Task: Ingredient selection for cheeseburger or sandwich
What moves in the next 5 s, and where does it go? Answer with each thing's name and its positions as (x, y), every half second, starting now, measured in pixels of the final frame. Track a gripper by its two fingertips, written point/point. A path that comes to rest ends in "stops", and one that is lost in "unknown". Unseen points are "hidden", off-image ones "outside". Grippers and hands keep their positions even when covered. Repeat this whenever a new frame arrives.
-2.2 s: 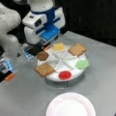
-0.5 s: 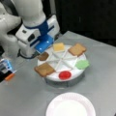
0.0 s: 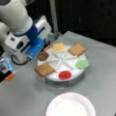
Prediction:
gripper: (33, 57)/(45, 44) (27, 62)/(37, 48) (25, 64)/(33, 50) (24, 66)/(29, 52) (26, 69)/(31, 55) (27, 76)/(30, 62) (30, 78)/(32, 65) (33, 80)/(35, 66) (36, 79)/(37, 65) (39, 78)/(40, 64) (39, 77)/(40, 64)

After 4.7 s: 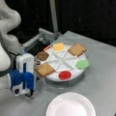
bread slice: (45, 69) (45, 69) (45, 69) (45, 69) (45, 69) (45, 69) (45, 69) (42, 69) (38, 71) (42, 77) (47, 84)
gripper: (39, 77)/(40, 64) (39, 77)/(40, 63) (39, 77)/(41, 63) (40, 76)/(41, 63) (40, 74)/(41, 65) (40, 70)/(41, 68) (40, 71)/(40, 69) (37, 71)/(38, 69) (32, 73)/(33, 70) (34, 74)/(34, 71) (40, 85)/(40, 82)

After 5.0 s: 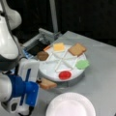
bread slice: (47, 84) (53, 90) (60, 97) (66, 102) (71, 109) (71, 109) (72, 110) (72, 110) (73, 111) (74, 112) (74, 112)
gripper: (40, 85)/(40, 82) (45, 93)/(45, 90) (54, 97)/(55, 94) (60, 102)/(61, 99) (65, 109)/(66, 106) (66, 110)/(67, 107) (66, 110)/(67, 107) (67, 110)/(68, 107) (67, 110)/(68, 107) (65, 114)/(69, 102) outside/(69, 98)

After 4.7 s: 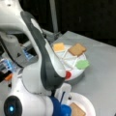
gripper: outside/(70, 100) (62, 114)/(68, 96) (61, 106)/(68, 87) (62, 94)/(70, 76) (56, 81)/(66, 64) (52, 68)/(63, 55) (48, 59)/(59, 49) (51, 55)/(62, 45) (55, 55)/(64, 46) (54, 57)/(64, 49) (55, 57)/(65, 50)

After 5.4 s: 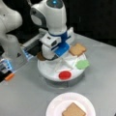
bread slice: (77, 50) (77, 50) (77, 50) (77, 50) (77, 50) (77, 50) (77, 50) (77, 49) (76, 49) (74, 48) (73, 47)
brown burger patty: (43, 56) (43, 56) (43, 56) (43, 56) (43, 56) (43, 56) (43, 56) (43, 56) (42, 57) (41, 58) (41, 60)
green lettuce leaf: (82, 64) (82, 64) (82, 64) (82, 64) (82, 64) (82, 64) (82, 64) (82, 64) (83, 63) (83, 61) (83, 60)
red tomato slice: (65, 75) (65, 75) (65, 75) (65, 75) (65, 75) (65, 75) (65, 75) (66, 75) (67, 75) (69, 74) (71, 73)
gripper: (55, 58)/(65, 51) (56, 60)/(66, 52) (56, 61)/(66, 53) (56, 62)/(66, 54) (56, 63)/(66, 56) (56, 64)/(66, 56) (56, 65)/(66, 57) (56, 65)/(66, 57) (57, 65)/(65, 57) (57, 66)/(65, 57) (58, 66)/(64, 57)

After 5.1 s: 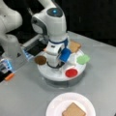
bread slice: (72, 47) (72, 46) (70, 46) (67, 45) (63, 45) (61, 45) (60, 45) (60, 45) (59, 45) (59, 45) (58, 45)
brown burger patty: (41, 60) (41, 61) (41, 62) (41, 65) (42, 68) (44, 70) (44, 70) (44, 70) (44, 71) (45, 71) (45, 71)
yellow cheese slice: hidden (51, 49) (50, 50) (48, 51) (45, 54) (44, 55) (44, 55) (44, 56) (43, 56) (43, 57) (43, 57)
green lettuce leaf: (83, 59) (83, 59) (83, 57) (82, 55) (80, 52) (79, 51) (79, 51) (78, 50) (78, 50) (77, 50) (77, 49)
red tomato slice: (71, 73) (73, 73) (74, 72) (77, 70) (80, 67) (82, 65) (82, 65) (82, 64) (82, 64) (82, 63) (83, 63)
gripper: (58, 66)/(64, 57) (59, 66)/(64, 56) (60, 66)/(64, 56) (61, 66)/(63, 56) (63, 66)/(63, 56) (64, 66)/(62, 56) (64, 66)/(62, 56) (64, 66)/(61, 57) (65, 66)/(61, 57) (66, 66)/(61, 57) (66, 66)/(61, 57)

